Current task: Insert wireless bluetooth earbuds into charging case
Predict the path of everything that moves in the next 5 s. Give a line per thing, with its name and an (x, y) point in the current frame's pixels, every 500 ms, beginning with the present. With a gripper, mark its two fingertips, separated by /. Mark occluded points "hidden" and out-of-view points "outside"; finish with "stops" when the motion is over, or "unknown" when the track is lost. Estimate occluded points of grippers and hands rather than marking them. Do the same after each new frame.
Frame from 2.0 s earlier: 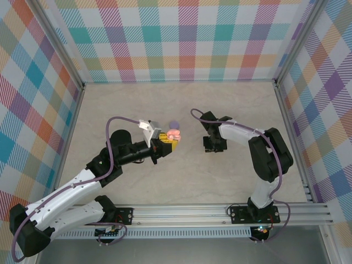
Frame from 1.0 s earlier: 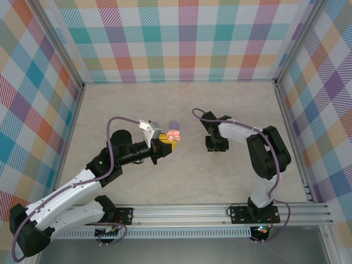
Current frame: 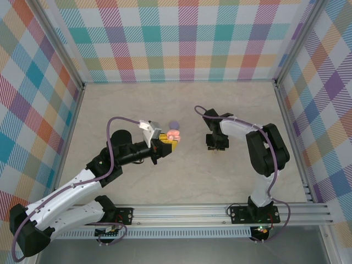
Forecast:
pink round charging case: (173, 136) (173, 136) (173, 136) (174, 136) (175, 138) (180, 138) (186, 135) (190, 135) stops
small pink earbud: (215, 151) (215, 151) (215, 151) (212, 150) (207, 141) (205, 132) (202, 130) (198, 133) (195, 135) stops
small pink earbud: (171, 137) (171, 137) (171, 137) (171, 137) (174, 139) (178, 138) (184, 135) stops
robot's left gripper: (173, 138)/(175, 141) (173, 138)/(175, 141) (173, 139)/(175, 141) (173, 138)/(174, 141) (174, 141)/(176, 143) (179, 141)/(181, 143) (187, 136)/(188, 138) (191, 137)/(192, 139) stops
robot's right gripper: (214, 148)/(219, 148) (214, 148)/(219, 148) (214, 148)/(217, 148) (210, 147)/(213, 148) (207, 138)/(209, 139) (206, 125)/(208, 125) (207, 121)/(209, 121) (200, 125)/(201, 124) (196, 126)/(198, 125) stops

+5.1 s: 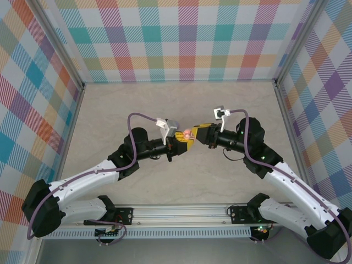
pink round charging case: (189, 135) (188, 134) (188, 134) (187, 134) (186, 134) (184, 137) (184, 141) (187, 143) (188, 142) (188, 140) (189, 139)
small pink earbud: (192, 135) (191, 135) (190, 135) (190, 135) (189, 136) (188, 139) (188, 143) (190, 144) hidden hidden hidden
small pink earbud: (186, 136) (186, 135) (185, 135) (185, 135) (184, 136) (181, 139) (181, 142) (184, 144) hidden hidden hidden
robot's left gripper: (190, 137)/(192, 140) (189, 137)/(191, 139) (189, 136)/(191, 139) (189, 136)/(190, 139) (187, 137)/(189, 139) (183, 139)/(185, 142) (185, 145)/(186, 148) (187, 145)/(188, 148) (190, 143)/(191, 146) (190, 142)/(191, 145) (187, 139)/(189, 141)
robot's right gripper: (193, 127)/(195, 126) (193, 128)/(195, 127) (192, 129)/(194, 128) (190, 130)/(193, 128) (194, 131)/(200, 128) (200, 131)/(207, 129) (198, 132)/(202, 131) (192, 135)/(194, 134) (192, 135)/(193, 134) (196, 135)/(198, 133) (213, 132)/(217, 132)

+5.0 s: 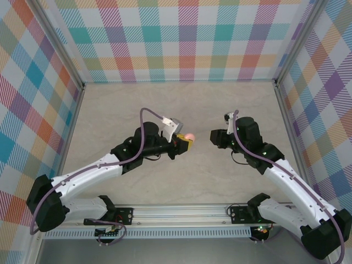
pink round charging case: (189, 139) hidden hidden hidden hidden (191, 150) stops
robot's left gripper: (187, 139)/(189, 141) (183, 139)/(186, 140) (185, 145)/(188, 145) (188, 151)/(190, 151) (185, 150)/(193, 151) (173, 141)/(186, 144) (147, 132)/(163, 136) (114, 128)/(133, 131) (100, 139)/(120, 138) (109, 135)/(128, 134) (114, 132)/(132, 133)
robot's right gripper: (212, 132)/(217, 132) (216, 132)/(221, 132) (216, 132)/(221, 132) (216, 132)/(221, 132) (217, 134)/(223, 134) (221, 134)/(230, 135) (232, 137)/(243, 138) (247, 139)/(258, 140) (247, 139)/(260, 142) (241, 131)/(254, 134) (237, 126)/(252, 127)

